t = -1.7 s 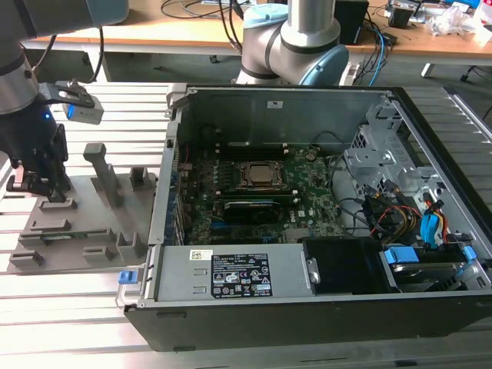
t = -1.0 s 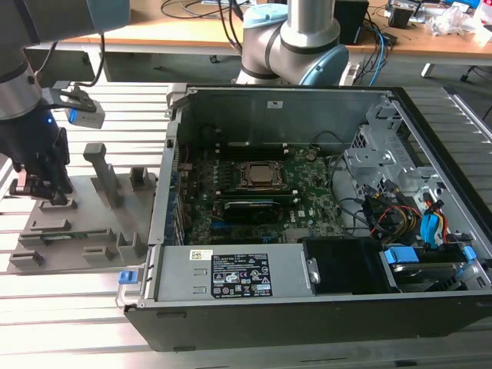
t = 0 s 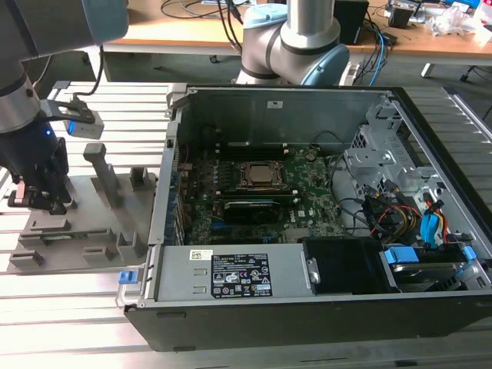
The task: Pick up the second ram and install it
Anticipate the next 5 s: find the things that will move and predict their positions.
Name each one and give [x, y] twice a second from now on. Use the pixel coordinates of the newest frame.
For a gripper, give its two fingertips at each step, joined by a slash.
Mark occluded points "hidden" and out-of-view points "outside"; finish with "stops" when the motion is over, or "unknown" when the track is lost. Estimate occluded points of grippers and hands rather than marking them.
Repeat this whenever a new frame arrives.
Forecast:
black two-finger gripper: [58, 214]/[64, 201] [59, 227]/[65, 215] [62, 236]/[67, 224] [66, 241]/[70, 229] [67, 239]/[69, 232] [68, 238]/[69, 233] [68, 237]/[69, 234] [68, 237]/[69, 233] [67, 236]/[68, 232] [65, 234]/[67, 230] [64, 232]/[66, 228]

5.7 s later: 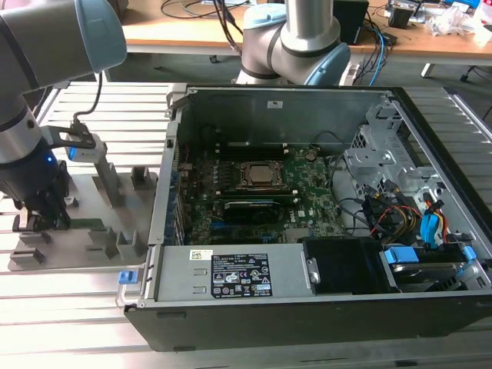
green RAM stick: [58, 225] [56, 222] [54, 218] [51, 213] [48, 209] [45, 205] [40, 199] [36, 193] [32, 187] [28, 182] [25, 177]
black two-finger gripper: [61, 228]/[63, 224] [60, 225]/[61, 222] [57, 222]/[58, 218] [53, 217]/[55, 213] [50, 213]/[52, 209] [47, 208]/[48, 205] [42, 203]/[44, 199] [38, 196]/[40, 193] [33, 191]/[36, 187] [30, 186]/[32, 182] [26, 181]/[28, 177]

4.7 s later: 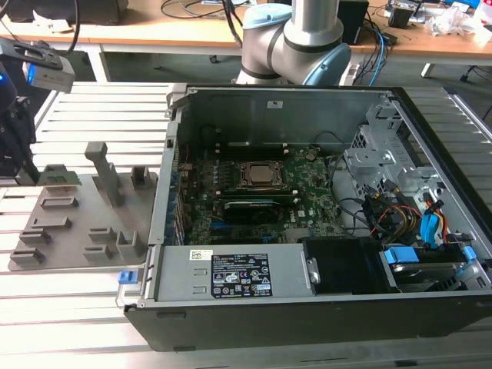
green RAM stick: [27, 180] [23, 175] [19, 169] [12, 159] [6, 150] [4, 145] [4, 143] [5, 140] [15, 140] [35, 140] [49, 140]
black two-finger gripper: [28, 184]/[31, 180] [25, 179]/[27, 175] [20, 173]/[23, 169] [13, 163]/[16, 159] [8, 154]/[10, 150] [6, 149]/[8, 145] [6, 147]/[8, 143] [6, 145]/[8, 141] [17, 145]/[19, 141] [37, 145]/[39, 141] [52, 145]/[54, 141]

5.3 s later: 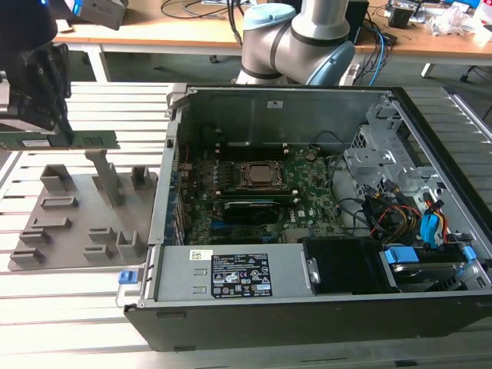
green RAM stick: [57, 140] [78, 140] [107, 140] [135, 140] [162, 140] [180, 140] [197, 140] [223, 140] [240, 140] [254, 139] [269, 131]
black two-finger gripper: [61, 145]/[63, 141] [82, 145]/[84, 141] [110, 145]/[112, 141] [138, 145]/[139, 141] [165, 145]/[166, 141] [183, 145]/[184, 141] [201, 145]/[201, 141] [228, 145]/[228, 141] [244, 144]/[244, 140] [259, 142]/[259, 139] [274, 135]/[273, 131]

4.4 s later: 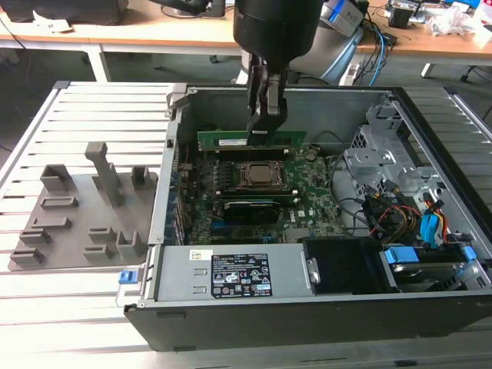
green RAM stick: [251, 140] [266, 133] [276, 126] [284, 121] [286, 121] [289, 121] [291, 121] [286, 125] [280, 131] [277, 135] [276, 138]
black two-finger gripper: [256, 144]/[256, 140] [271, 137]/[270, 133] [281, 130]/[281, 126] [290, 124]/[289, 121] [292, 124]/[291, 120] [294, 124]/[293, 120] [296, 124]/[296, 120] [292, 128]/[291, 125] [285, 134]/[284, 130] [281, 138]/[280, 135] [281, 141]/[280, 137]

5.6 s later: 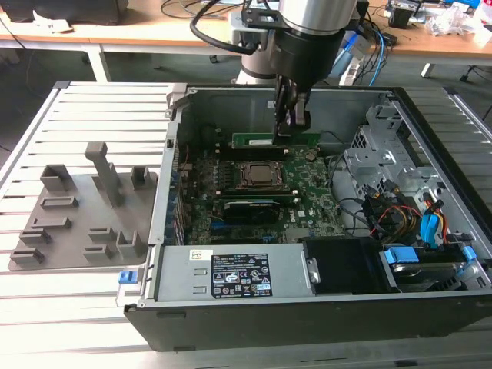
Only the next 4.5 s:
green RAM stick: [276, 141] [275, 145] [275, 148] [274, 151] [274, 154] [274, 156] stops
black two-finger gripper: [281, 143]/[280, 139] [280, 147]/[279, 143] [280, 151]/[279, 147] [279, 155]/[278, 151] [279, 157]/[278, 153] [278, 159]/[277, 155] stops

